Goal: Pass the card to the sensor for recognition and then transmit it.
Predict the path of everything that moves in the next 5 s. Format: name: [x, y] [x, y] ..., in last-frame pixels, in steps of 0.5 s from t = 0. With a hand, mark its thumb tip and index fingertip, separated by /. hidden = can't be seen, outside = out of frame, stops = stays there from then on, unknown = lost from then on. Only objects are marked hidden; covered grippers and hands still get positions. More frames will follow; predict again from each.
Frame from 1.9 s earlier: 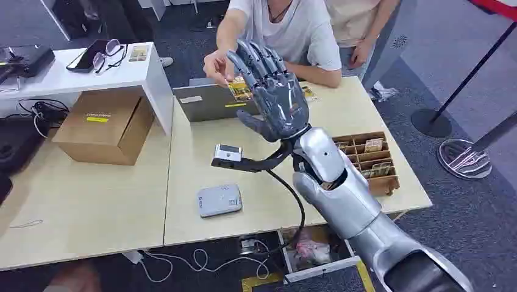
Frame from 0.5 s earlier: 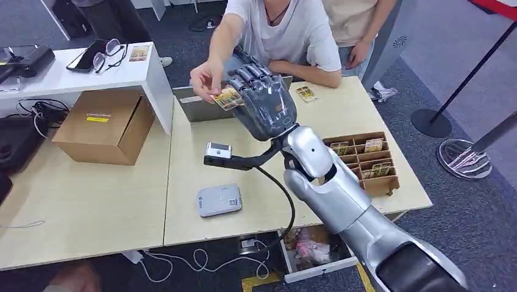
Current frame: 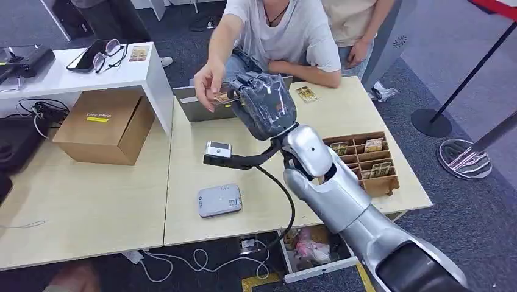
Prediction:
yellow printed card: [225, 98] [229, 100] [225, 103] [217, 138] [213, 163] [215, 171] [219, 179] [222, 190] [221, 205] [205, 221] [196, 224]
yellow printed card: hidden hidden hidden hidden [243, 57] [269, 49] [321, 82] [344, 155] [342, 169] stops
grey robot hand: [232, 103]/[229, 92] [227, 102]/[228, 91] [224, 106]/[224, 95] [219, 140]/[219, 127] [216, 164]/[217, 149] [218, 171]/[220, 156] [223, 179]/[224, 164] [227, 191]/[229, 176] [224, 204]/[230, 191] [206, 219]/[213, 207] [196, 222]/[202, 211]
human hand on the left: [212, 95]/[212, 110] [220, 18]/[234, 35] [226, 56]/[231, 58] [238, 59]/[244, 66] [246, 61]/[252, 71] [248, 63]/[254, 71] [247, 69]/[253, 73] stops
human hand on the right: [272, 64]/[268, 69] [272, 64]/[268, 69] [274, 74]/[269, 77] [260, 68]/[257, 73] [251, 63]/[247, 67] [272, 50]/[267, 55] [322, 76]/[320, 85] [344, 146]/[347, 154] [340, 161]/[342, 171] stops

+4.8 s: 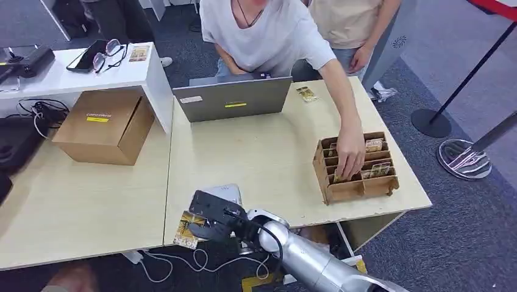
yellow printed card: [191, 229] [204, 217] [217, 205] [232, 185] [239, 192] [239, 202] [233, 207] [227, 209] [227, 208] [225, 205] [224, 203]
yellow printed card: [342, 174] [342, 168] [343, 161] [341, 174] stops
grey robot hand: [191, 227]/[197, 215] [204, 215]/[210, 204] [217, 204]/[224, 194] [232, 184]/[238, 175] [241, 191]/[246, 182] [240, 199]/[245, 191] [233, 204]/[239, 196] [227, 206]/[233, 198] [227, 205]/[233, 197] [225, 202]/[232, 194] [224, 201]/[231, 192]
human hand on the left: [245, 72]/[250, 76] [245, 72]/[250, 76] [245, 72]/[250, 76] [245, 72]/[250, 76] [246, 71]/[251, 76] [248, 70]/[253, 75] [252, 69]/[258, 74] [254, 67]/[262, 72] [254, 66]/[262, 71] stops
human hand on the right: [339, 167]/[343, 177] [340, 159]/[345, 169] [342, 152]/[346, 161] [340, 166]/[344, 176] [347, 153]/[356, 160] [331, 107]/[342, 112] [312, 83]/[323, 89] [308, 84]/[318, 91] [308, 83]/[319, 91] [309, 81]/[321, 92] [310, 78]/[323, 92]
bystander's hand: [352, 62]/[350, 71] [352, 62]/[350, 71] [352, 61]/[350, 70] [351, 62]/[348, 70] [351, 60]/[348, 69] [351, 60]/[348, 69] [351, 61]/[349, 69] [352, 62]/[351, 71] [355, 66]/[359, 77] [354, 63]/[355, 73] [355, 41]/[353, 52]

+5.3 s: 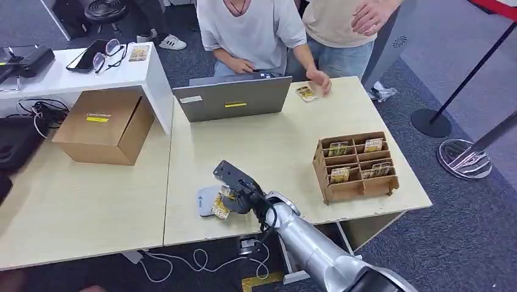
yellow printed card: [224, 202] [223, 202] [229, 204] [235, 202] [236, 203] [226, 193] [210, 153] [207, 106] [207, 62] [199, 43] [192, 58]
grey robot hand: [224, 200]/[230, 192] [223, 200]/[229, 192] [230, 201]/[236, 193] [237, 199]/[242, 192] [238, 199]/[244, 192] [228, 191]/[233, 182] [214, 151]/[219, 140] [210, 107]/[214, 93] [208, 67]/[209, 51] [203, 48]/[197, 35] [194, 66]/[188, 52]
human hand on the right: [310, 77]/[323, 92] [317, 79]/[328, 87] [302, 88]/[316, 92] [297, 90]/[311, 95] [296, 89]/[311, 98] [291, 80]/[306, 85] [283, 45]/[281, 59] [270, 31]/[265, 50] [258, 24]/[256, 47] outside outside
bystander's hand: [357, 10]/[353, 24] [378, 59]/[374, 69] [358, 62]/[354, 70] [354, 61]/[351, 68] [352, 59]/[350, 66] [355, 58]/[353, 65] [350, 59]/[348, 65] [351, 58]/[348, 65] [352, 58]/[349, 65] [349, 58]/[347, 66] [341, 57]/[339, 65]

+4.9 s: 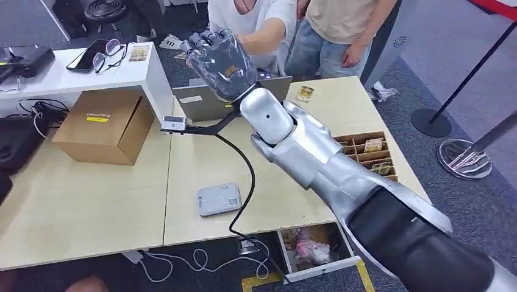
yellow printed card: [192, 58] hidden [245, 18] [308, 56] [302, 86] [302, 93] [300, 75] [288, 70] [274, 69] [263, 69] hidden
yellow printed card: [305, 94] [305, 94] [305, 94] [305, 94] [305, 94] [304, 93] [300, 75] [288, 70] [274, 69] [263, 69] hidden
grey robot hand: [193, 65]/[187, 52] [199, 71]/[193, 50] [210, 81]/[192, 25] [194, 78]/[192, 9] [188, 84]/[192, 7] [183, 96]/[199, 16] [227, 112]/[231, 46] [256, 125]/[246, 60] [278, 136]/[257, 69] [291, 144]/[261, 78] [286, 145]/[257, 84]
human hand on the left: outside outside outside outside outside [232, 64]/[231, 71] [239, 62]/[237, 70] [247, 62]/[245, 70] [255, 63]/[253, 71] [262, 64]/[259, 72] [265, 65]/[258, 73]
human hand on the right: outside outside [249, 18]/[243, 26] [305, 53]/[310, 65] [298, 84]/[308, 91] [298, 91]/[306, 97] [293, 74]/[300, 83] [287, 71]/[294, 80] [282, 73]/[289, 81] [275, 72]/[280, 79] [269, 66]/[271, 74]
bystander's hand: [344, 59]/[343, 66] [328, 50]/[326, 58] [313, 34]/[313, 43] outside outside outside outside outside outside outside outside

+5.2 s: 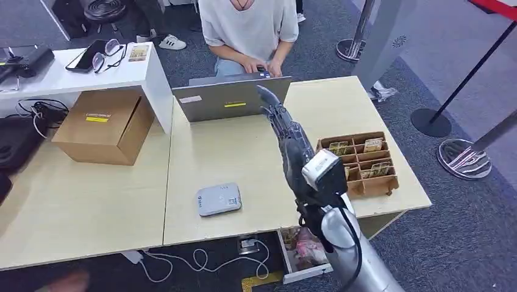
grey robot hand: [288, 148]/[258, 86] [289, 155]/[266, 91] [280, 159]/[281, 97] [257, 156]/[282, 100] [268, 157]/[281, 103] [281, 159]/[287, 108] [292, 156]/[292, 107] [300, 145]/[296, 98] [302, 133]/[297, 90] [287, 130]/[287, 86] [267, 123]/[276, 75]
human hand on the right: [269, 66]/[271, 74] [271, 69]/[274, 76] [279, 75]/[284, 82] [272, 69]/[276, 77] [282, 75]/[288, 82] [276, 72]/[280, 79] [272, 70]/[275, 77] [271, 70]/[274, 77] [271, 70]/[274, 77] [271, 69]/[274, 76] [281, 75]/[284, 80]

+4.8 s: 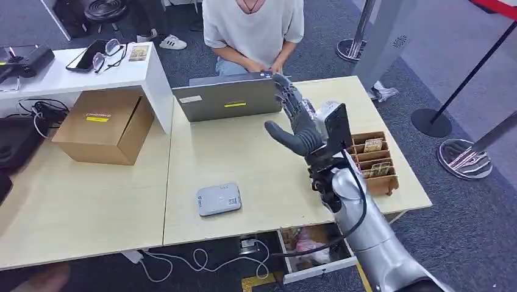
grey robot hand: [267, 124]/[275, 76] [267, 120]/[278, 73] [266, 117]/[281, 69] [266, 113]/[284, 66] [286, 126]/[305, 82] [307, 139]/[325, 98] [319, 159]/[334, 116] [328, 170]/[339, 127] [335, 168]/[341, 124] [342, 166]/[343, 122] [346, 165]/[344, 121]
human hand on the right: [271, 69]/[273, 76] [296, 84]/[300, 87] [322, 98]/[328, 98] [348, 112]/[355, 109] stops

